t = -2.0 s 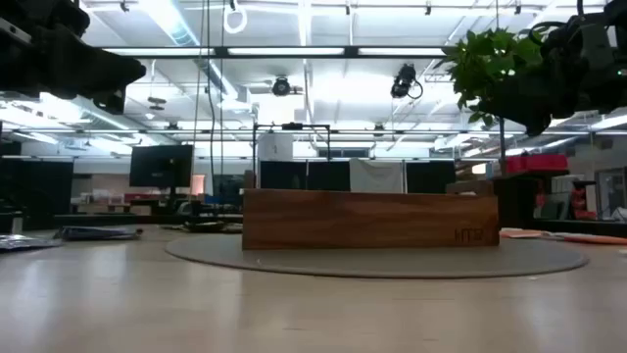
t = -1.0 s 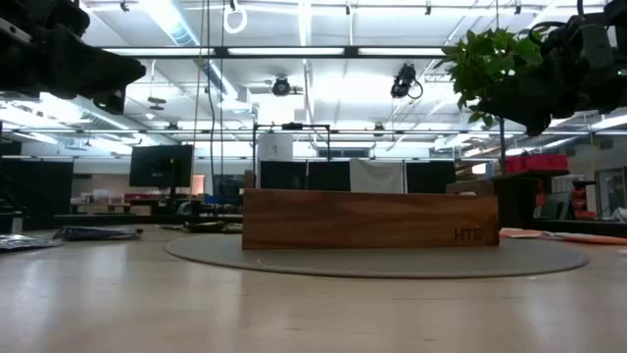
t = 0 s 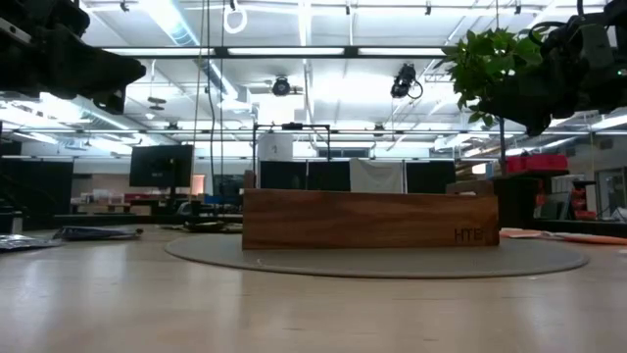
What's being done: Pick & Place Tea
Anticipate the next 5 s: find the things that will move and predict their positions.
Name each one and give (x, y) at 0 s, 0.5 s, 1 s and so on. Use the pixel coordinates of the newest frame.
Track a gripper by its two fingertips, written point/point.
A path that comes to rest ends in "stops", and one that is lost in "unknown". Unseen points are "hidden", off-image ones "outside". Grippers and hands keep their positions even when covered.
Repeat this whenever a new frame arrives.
robot's right gripper: (485, 93)/(479, 107) (485, 93)/(479, 107) (485, 93)/(478, 106) (480, 92)/(478, 113) (484, 96)/(480, 108) (494, 87)/(493, 87) (508, 74)/(508, 75) (591, 38)/(590, 39) outside outside outside

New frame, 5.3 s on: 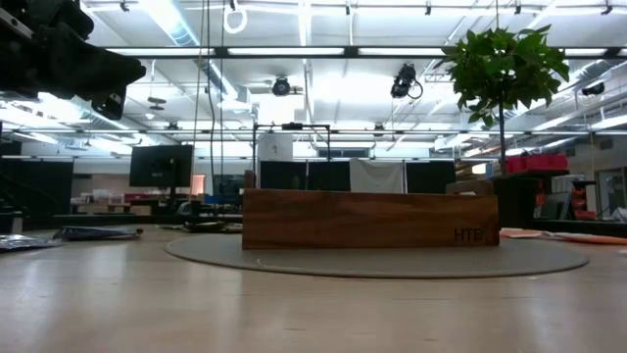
orange and white Tazo tea packet: hidden hidden hidden hidden (612, 111) (531, 104) (449, 97) (395, 22) (345, 2) (326, 3) (316, 5)
robot's left gripper: (145, 72)/(140, 68) (145, 72)/(140, 68) (145, 73)/(140, 68) (146, 67)/(141, 63) (143, 41)/(137, 35) (149, 38)/(144, 32) (147, 68)/(141, 64) (156, 71)/(150, 66) (189, 45)/(160, 24) (253, 9)/outside (289, 9)/outside
robot's right gripper: outside outside outside outside outside (592, 108)/(592, 108) (502, 91)/(502, 91) outside outside outside outside

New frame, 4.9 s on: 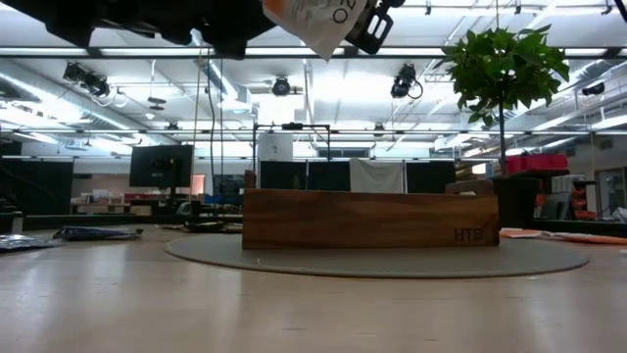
orange and white Tazo tea packet: (317, 4) (309, 9) (308, 20) (315, 2) hidden hidden (230, 0) (230, 0) (233, 2) (302, 45) (385, 89)
robot's left gripper: (285, 12)/outside (284, 2)/outside (280, 9)/(279, 8) outside outside outside outside outside outside (219, 37)/(209, 26) (185, 52)/(170, 39)
robot's right gripper: outside outside outside outside (417, 7)/(417, 10) outside outside outside outside (335, 37)/(335, 37) (404, 73)/(404, 73)

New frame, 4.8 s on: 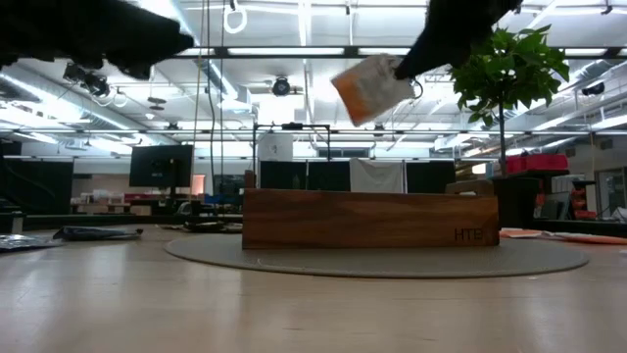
orange and white Tazo tea packet: (373, 88) (406, 99) (431, 132) (434, 159) (434, 184) (422, 200) (423, 201) (415, 204) stops
robot's left gripper: (193, 43)/(179, 30) (179, 51)/(163, 38) (182, 33)/(167, 17) (183, 27)/(167, 8) (183, 27)/(168, 8) (183, 29)/(168, 10) (182, 33)/(167, 14) stops
robot's right gripper: (398, 76)/(398, 76) (425, 76)/(425, 76) (446, 107)/(446, 107) (443, 126)/(443, 126) (444, 160)/(444, 160) (423, 172)/(423, 172) (424, 172)/(423, 172) (422, 169)/(414, 171) (424, 127)/(415, 130) (505, 125)/(492, 124) outside

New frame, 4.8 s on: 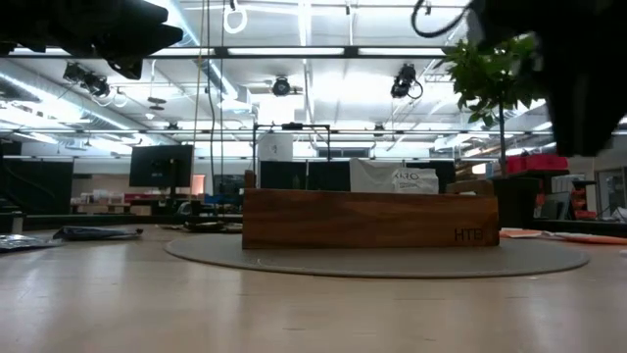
orange and white Tazo tea packet: hidden hidden hidden hidden (570, 118) (468, 75) (420, 55) (398, 26) (396, 33) (394, 40) (380, 35)
robot's left gripper: (182, 33)/(167, 16) (182, 33)/(167, 15) (182, 33)/(167, 15) (183, 27)/(168, 9) (199, 21)/(182, 3) (207, 17)/outside (257, 16)/outside (324, 23)/(316, 3) (361, 33)/(354, 10) (373, 41)/(373, 39) (341, 40)/(340, 38)
robot's right gripper: (587, 159)/(565, 158) outside outside outside (586, 79)/(586, 80) (460, 32)/(460, 32) (423, 23)/(423, 23) outside (405, 2)/(405, 2) (407, 12)/(407, 12) (429, 15)/(421, 29)

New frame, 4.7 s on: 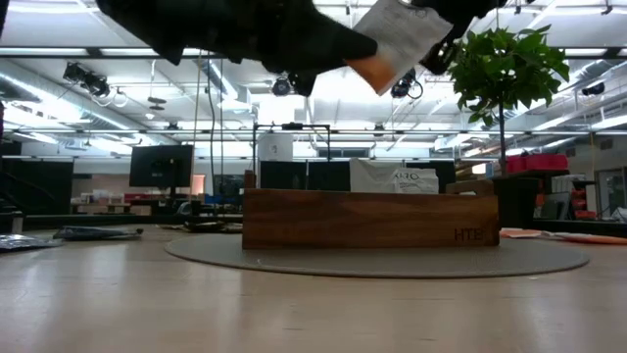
orange and white Tazo tea packet: (394, 43) (371, 30) (348, 18) (325, 5) (367, 48) (408, 91) (431, 151) (430, 190) (428, 201) stops
robot's left gripper: (371, 52)/(370, 51) (315, 13)/(315, 12) (313, 10)/(312, 8) (313, 14)/(313, 13) (312, 31)/(308, 19) (243, 33)/(235, 19) (224, 34)/(214, 21) (224, 34)/(214, 20) (224, 34)/(214, 20) stops
robot's right gripper: outside/(412, 9) outside outside outside outside (433, 62)/(433, 62) (440, 123)/(440, 123) (436, 160)/(436, 160) (433, 166)/(430, 164) (458, 146)/(452, 145) (533, 178)/(534, 178)

